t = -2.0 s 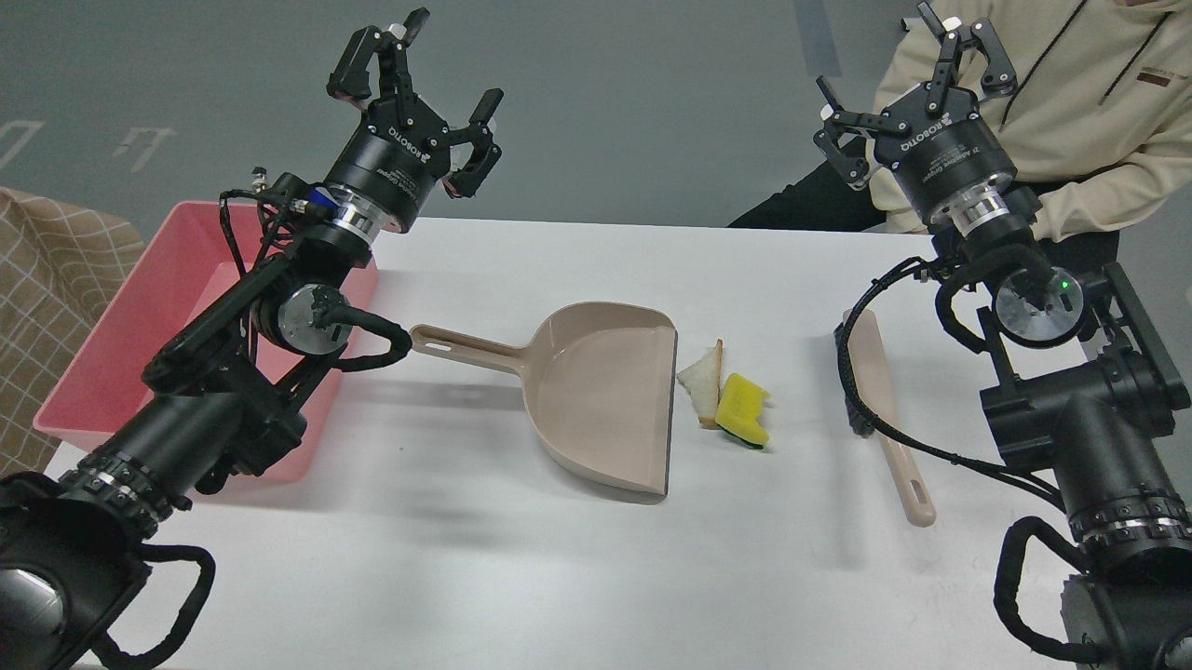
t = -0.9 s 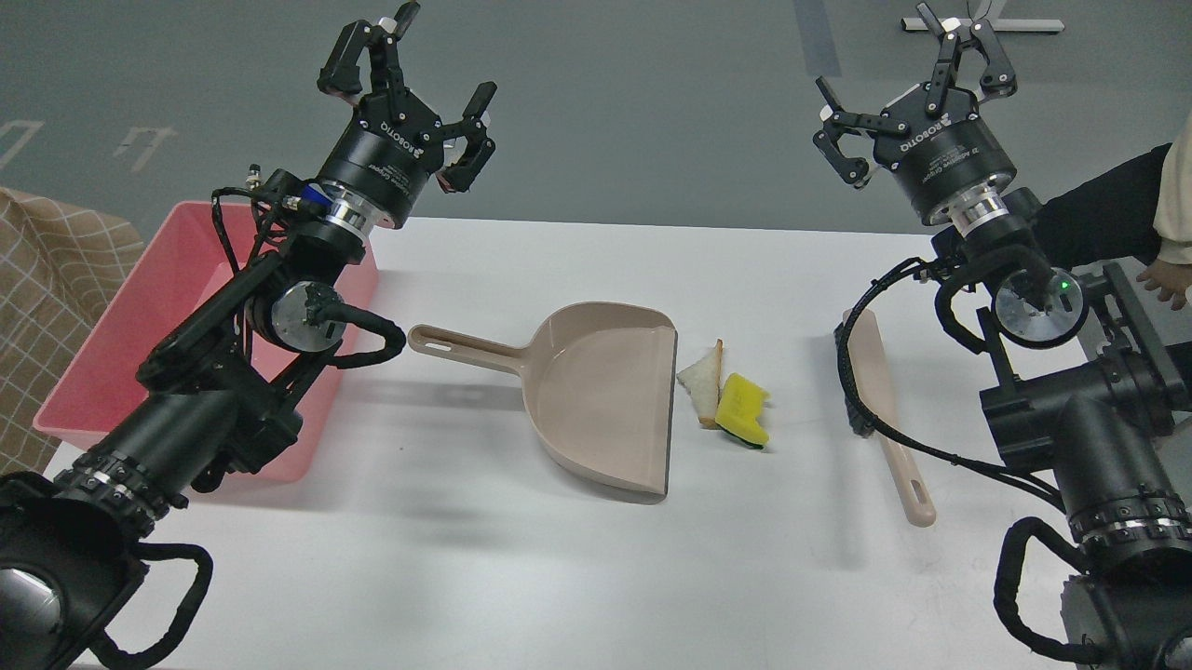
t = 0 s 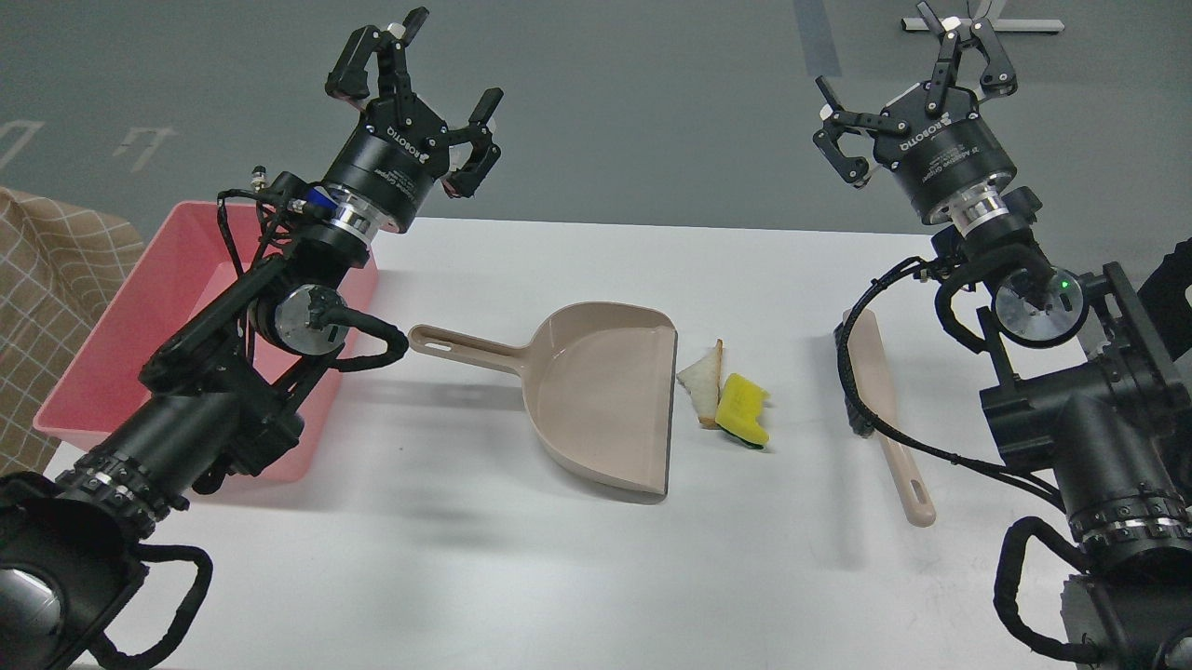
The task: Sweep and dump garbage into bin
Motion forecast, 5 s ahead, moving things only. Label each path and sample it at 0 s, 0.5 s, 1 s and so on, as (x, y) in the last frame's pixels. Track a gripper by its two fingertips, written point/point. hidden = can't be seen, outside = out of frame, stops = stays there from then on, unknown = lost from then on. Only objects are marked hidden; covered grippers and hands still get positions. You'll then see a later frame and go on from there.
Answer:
robot's left gripper: (426, 11)/(497, 85) (428, 13)/(497, 87) (444, 30)/(489, 107) (448, 95)/(459, 160) (416, 202)/(414, 251) (428, 295)/(419, 336) (455, 326)/(446, 368) (467, 348)/(456, 391) (460, 336)/(447, 376) (465, 335)/(447, 372) (466, 314)/(449, 348)

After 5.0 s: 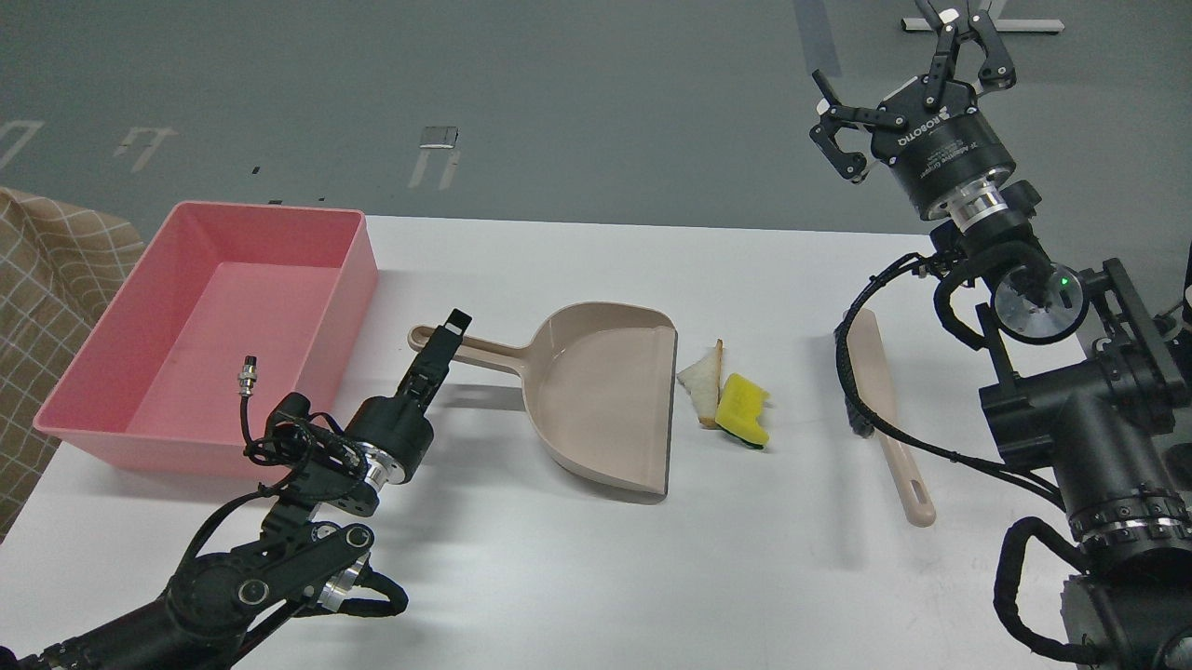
robot's left gripper: (466, 314)/(449, 348) (469, 316)/(452, 348) (467, 317)/(453, 342) (473, 321)/(463, 339) (479, 329)/(474, 336) (481, 334)/(481, 334) (482, 336)/(482, 336) (480, 336)/(480, 336) stops
robot's right gripper: outside/(825, 66) outside/(824, 68) outside/(824, 68) outside/(824, 68) outside/(825, 68) outside/(823, 58) outside/(768, 79) (812, 60)/(777, 153) (815, 128)/(827, 208) (834, 185)/(881, 236) (845, 261)/(910, 281)

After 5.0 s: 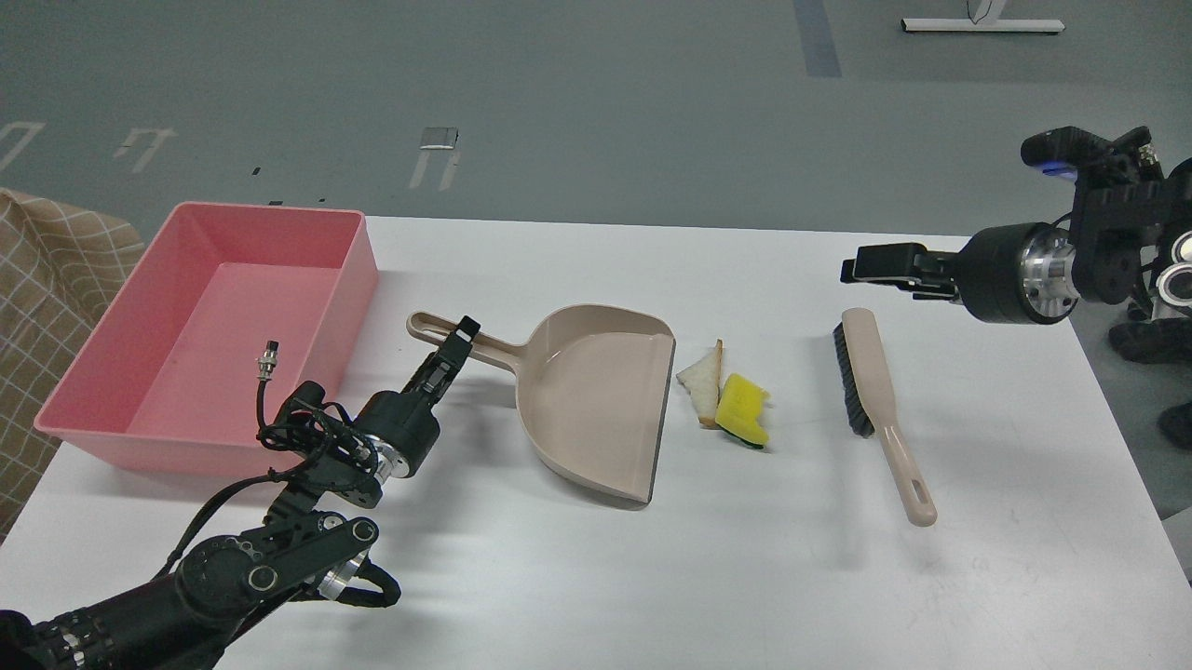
beige hand brush: (877, 404) (877, 404) (877, 404) (877, 404) (877, 404) (878, 404) (879, 406) (876, 402) (857, 398) (819, 413) (771, 420)
robot's right gripper: (845, 274)/(911, 293) (913, 349)/(984, 361) (901, 428)/(970, 435) (884, 453)/(947, 458) (885, 460)/(937, 464) (888, 467)/(927, 470) (897, 471)/(919, 473) (909, 477)/(909, 477) (893, 461)/(893, 461) (849, 481)/(849, 481) (793, 492)/(793, 492)

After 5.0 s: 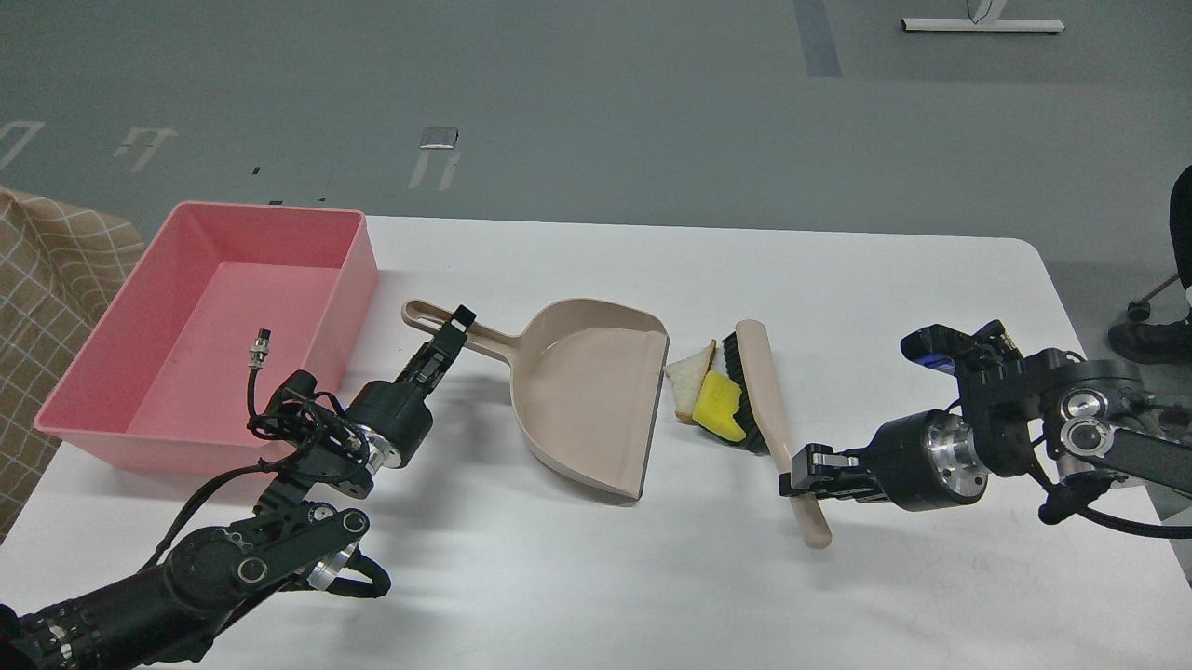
beige dustpan: (572, 385) (572, 385) (572, 385) (572, 385) (572, 385) (573, 384) (567, 377) (558, 366) (551, 352) (526, 296) (451, 229)
beige hand brush: (769, 421) (690, 411) (609, 351) (632, 319) (690, 289) (773, 278) (844, 290) (875, 294) (881, 299) stops
yellow-green sponge: (721, 408) (647, 400) (592, 392) (587, 385) (587, 385) (586, 384) (580, 379) (570, 368) (564, 356) (541, 299) (473, 233)
triangular bread piece: (691, 381) (629, 369) (577, 369) (572, 367) (572, 367) (571, 365) (565, 358) (556, 348) (550, 335) (524, 279) (455, 214)
robot's left gripper: (468, 317)/(468, 317) (467, 316)/(467, 316) (469, 316)/(469, 316) (469, 316)/(469, 316) (471, 316)/(471, 316) (471, 314)/(471, 314) (466, 299)/(466, 299) (456, 276)/(456, 276) (446, 270)/(446, 270) (410, 225)/(410, 225) (318, 157)/(318, 157)
robot's right gripper: (791, 492)/(791, 492) (698, 495)/(698, 495) (616, 424)/(616, 424) (654, 398)/(654, 398) (702, 375)/(702, 375) (787, 361)/(787, 361) (853, 372)/(853, 372) (882, 374)/(882, 374) (883, 378)/(883, 378) stops

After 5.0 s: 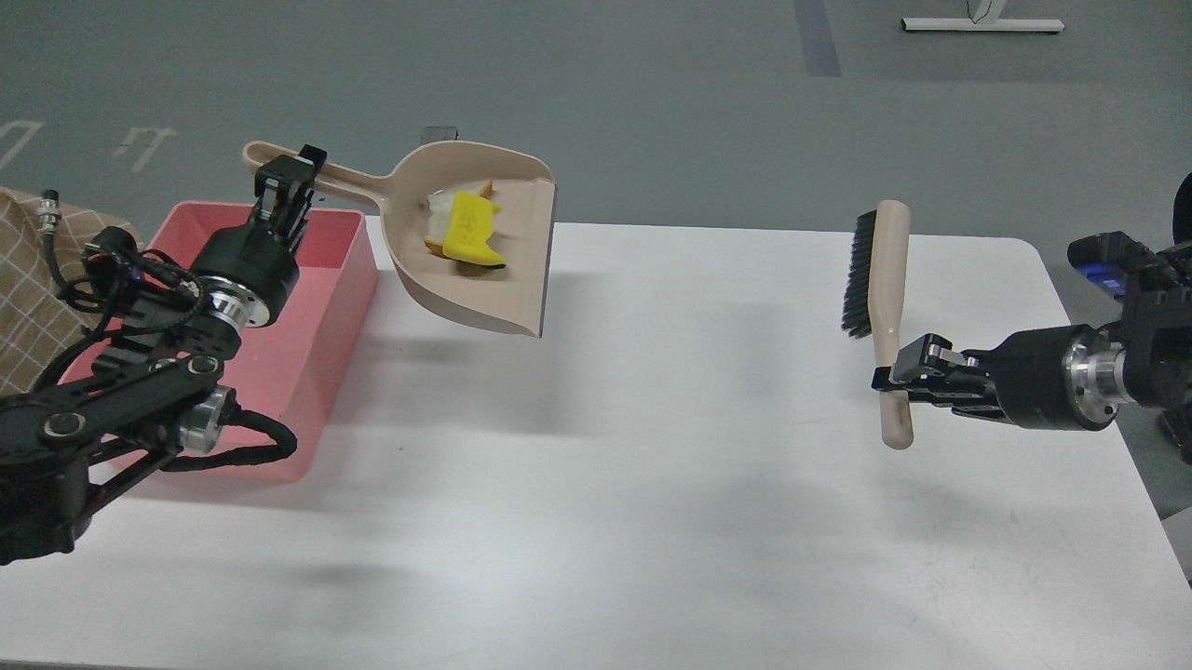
beige dustpan: (449, 227) (337, 184) (280, 184) (214, 207) (156, 231) (126, 247) (112, 221) (140, 143) (267, 117) (432, 185) (546, 264)
beige hand brush: (883, 307) (878, 314) (877, 322) (869, 322) (868, 325) (866, 328) (862, 329) (856, 330) (850, 331) stops
yellow-green sponge: (471, 231) (365, 188) (308, 192) (247, 213) (199, 241) (218, 285) (276, 332) stops
triangular bread piece: (453, 212) (343, 171) (285, 175) (221, 194) (171, 223) (191, 262) (255, 310) (263, 320) (263, 320) (263, 320) hidden
robot's left gripper: (313, 155)/(313, 155) (184, 101)/(184, 101) (125, 98)/(125, 98) (49, 110)/(49, 110) outside outside outside outside outside (296, 93)/(296, 93) (414, 175)/(414, 175)
robot's right gripper: (884, 387)/(884, 387) (879, 391)/(879, 391) (879, 399)/(879, 399) (871, 399)/(871, 399) (871, 404)/(871, 404) (871, 405)/(871, 405) (866, 406)/(866, 406) (862, 406)/(862, 406) (852, 408)/(852, 408) stops

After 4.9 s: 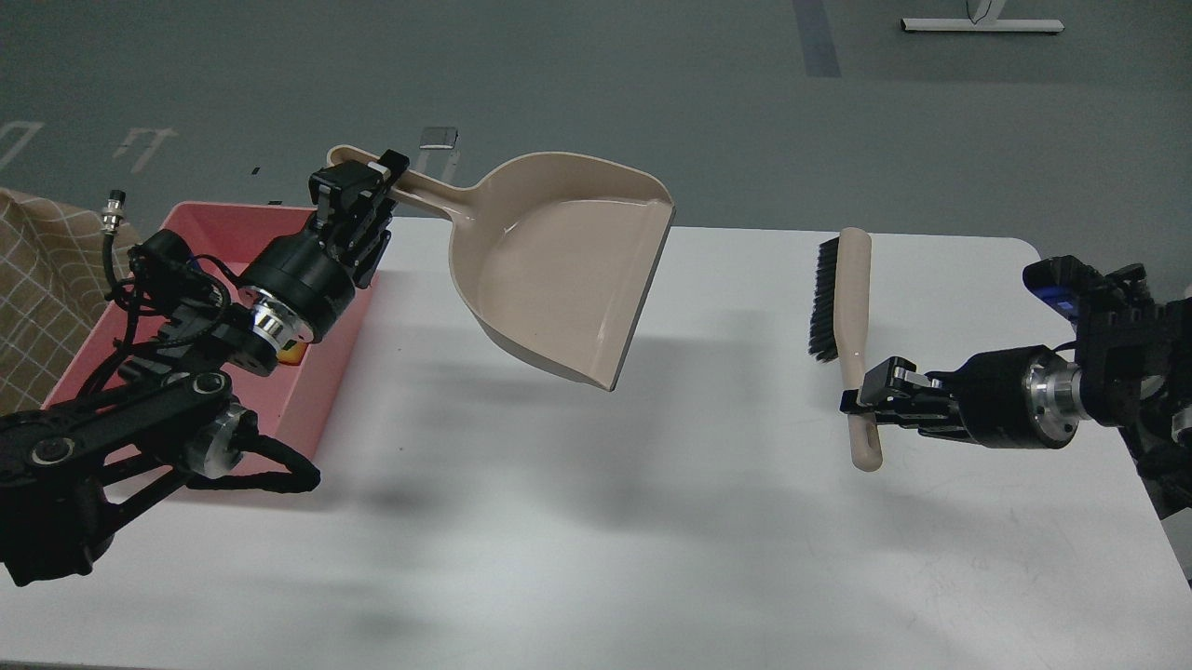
beige dustpan: (542, 257) (566, 294) (587, 326) (605, 354) (605, 355) (606, 361) (608, 366) stops
beige hand brush: (847, 335) (852, 350) (856, 367) (861, 381) (869, 380) (868, 381) (866, 382) (864, 383) (825, 405) (777, 425) (771, 426)
robot's left gripper: (407, 168)/(407, 168) (460, 226)/(460, 226) (485, 244)/(485, 244) (499, 267)/(499, 267) (502, 271)/(502, 271) (504, 280)/(504, 280) (503, 298)/(503, 298) (503, 299)/(503, 300) (504, 286)/(494, 317) (511, 285)/(498, 331) (503, 276)/(491, 323)
robot's right gripper: (852, 410)/(852, 410) (854, 419)/(854, 419) (859, 441)/(859, 441) (868, 455)/(868, 455) (874, 452)/(874, 452) (875, 451)/(876, 452) (867, 454)/(871, 457) (860, 449)/(878, 459) (852, 443)/(888, 464) (847, 427)/(899, 455) (842, 363)/(897, 394)

